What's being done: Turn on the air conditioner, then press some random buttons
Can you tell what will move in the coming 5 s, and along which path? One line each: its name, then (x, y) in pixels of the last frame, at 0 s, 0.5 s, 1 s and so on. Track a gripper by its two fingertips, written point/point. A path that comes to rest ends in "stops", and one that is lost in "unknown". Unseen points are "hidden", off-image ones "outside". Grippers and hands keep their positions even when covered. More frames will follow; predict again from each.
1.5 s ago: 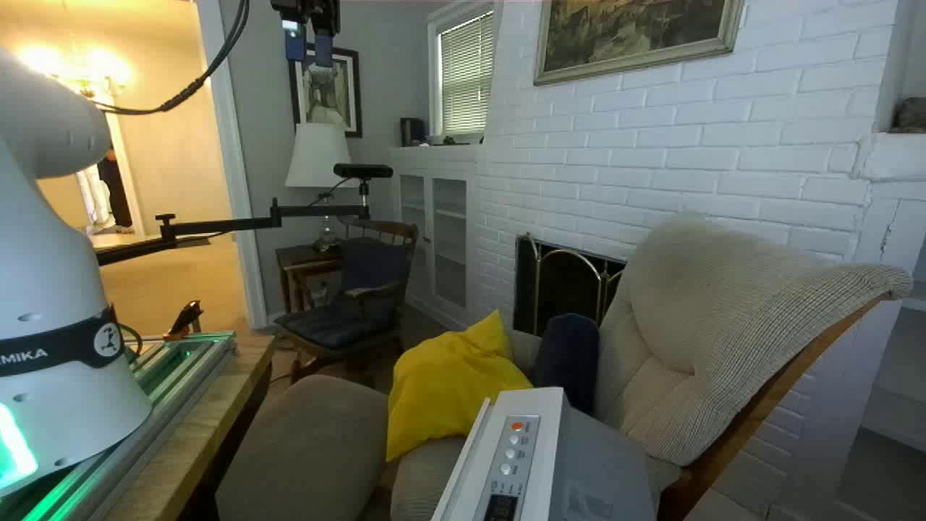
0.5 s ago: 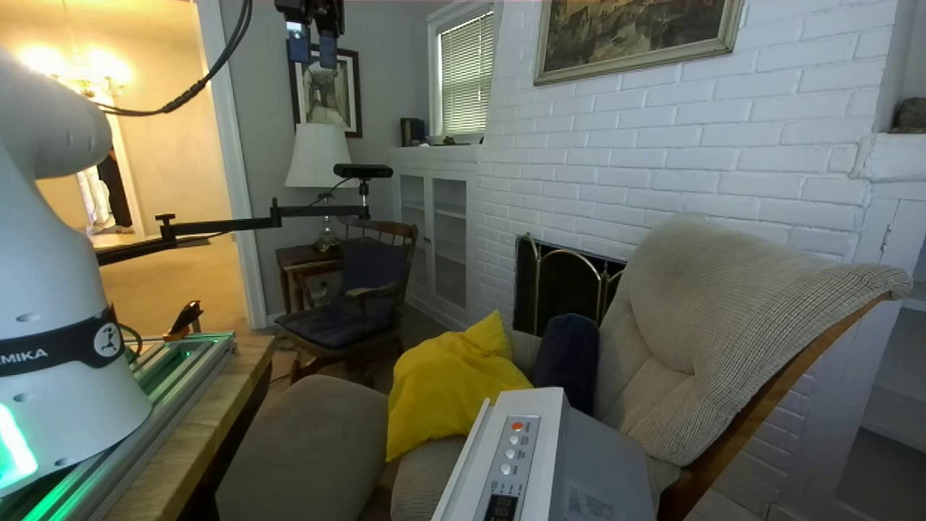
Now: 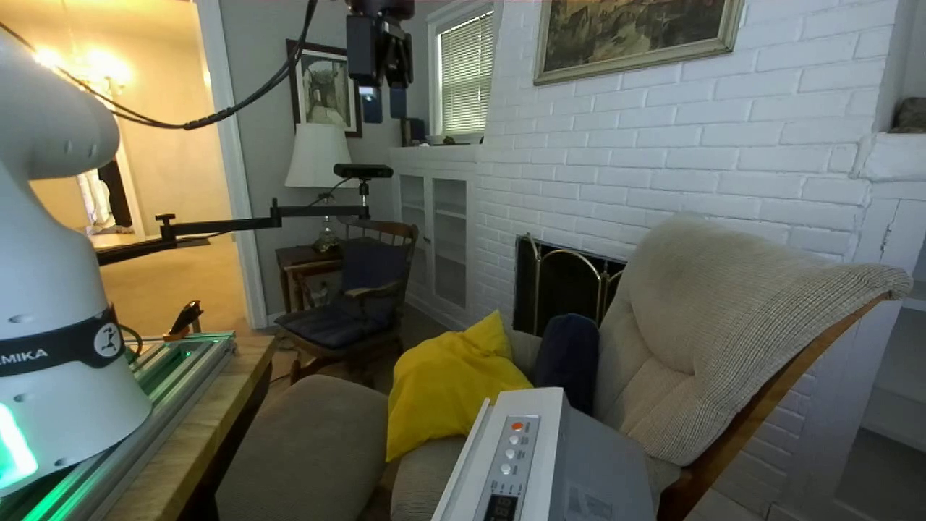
gripper: (375, 122)/(400, 119) (419, 190)/(437, 181) (446, 246)/(460, 230) (465, 300)/(479, 279) (458, 327)/(474, 303) (459, 340)/(476, 315) (492, 375)/(500, 354) (507, 394)/(508, 392) (513, 410)/(513, 410) (517, 418)/(517, 418) (518, 421)/(518, 421)

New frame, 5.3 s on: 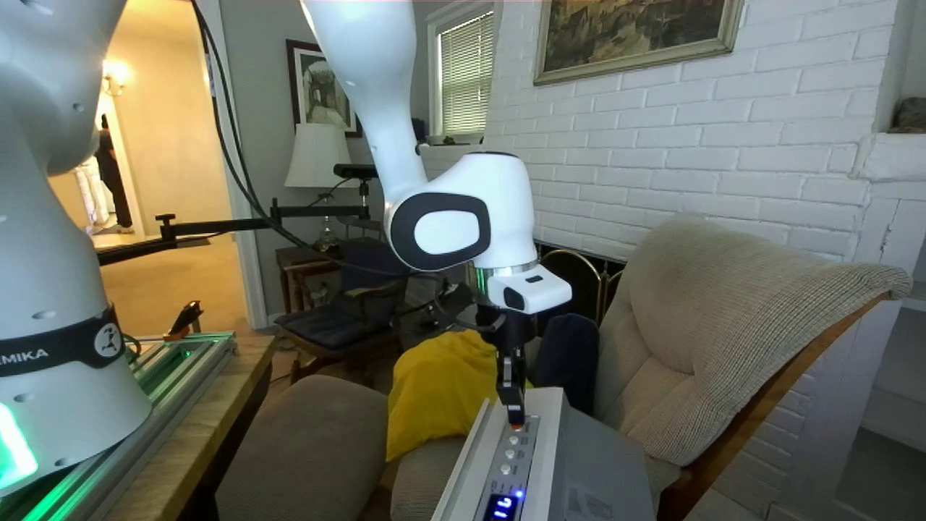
gripper: (518, 419)/(518, 419) (510, 395)/(512, 386) (493, 377)/(506, 357) (473, 356)/(503, 337) (472, 358)/(504, 336) (468, 359)/(498, 335) (456, 371)/(487, 342) (428, 405)/(468, 366) (409, 447)/(454, 396) (412, 469)/(461, 410) (411, 473)/(459, 414)

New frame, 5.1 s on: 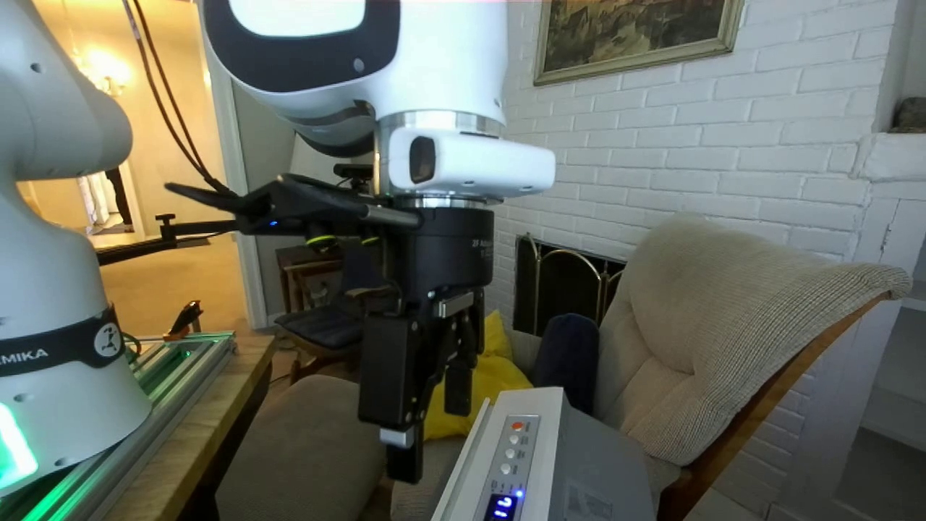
gripper: (410, 476)/(458, 416) (424, 512)/(466, 447) outside/(460, 519) outside outside outside outside outside outside stops

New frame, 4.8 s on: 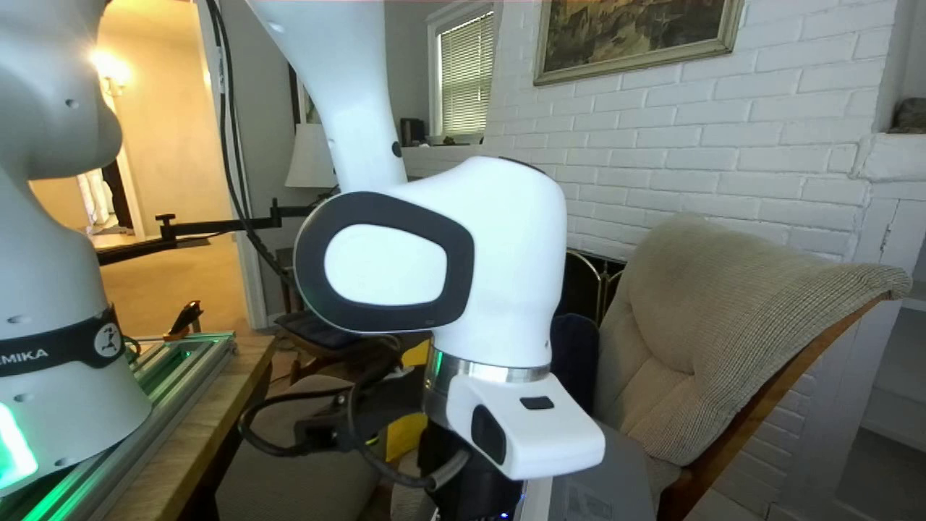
gripper: outside outside outside/(478, 503) (502, 458)/(511, 411) (508, 429)/(514, 387) (509, 429)/(514, 386) (481, 449)/(494, 402) (472, 466)/(483, 431) (478, 489)/(479, 484) outside outside

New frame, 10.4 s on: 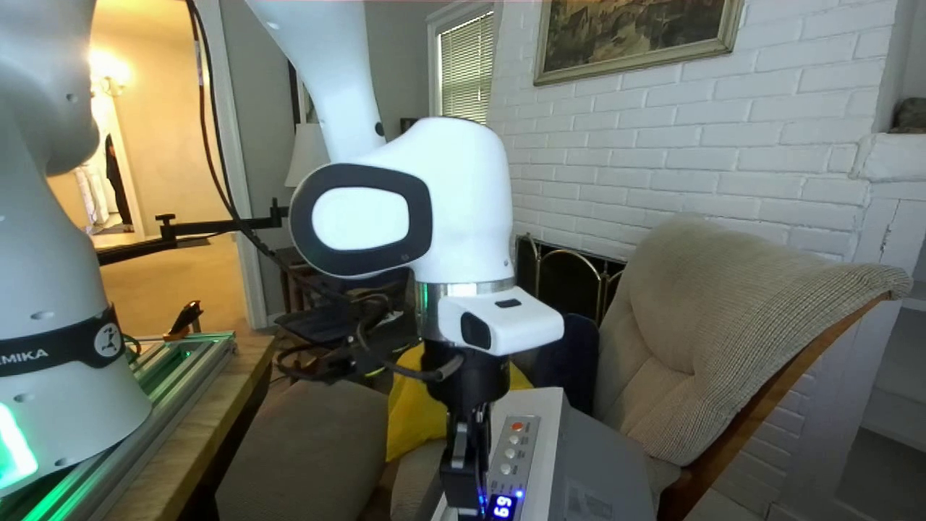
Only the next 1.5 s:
gripper: outside/(477, 509) (483, 459)/(494, 419) (491, 372)/(505, 341) (485, 349)/(507, 321)

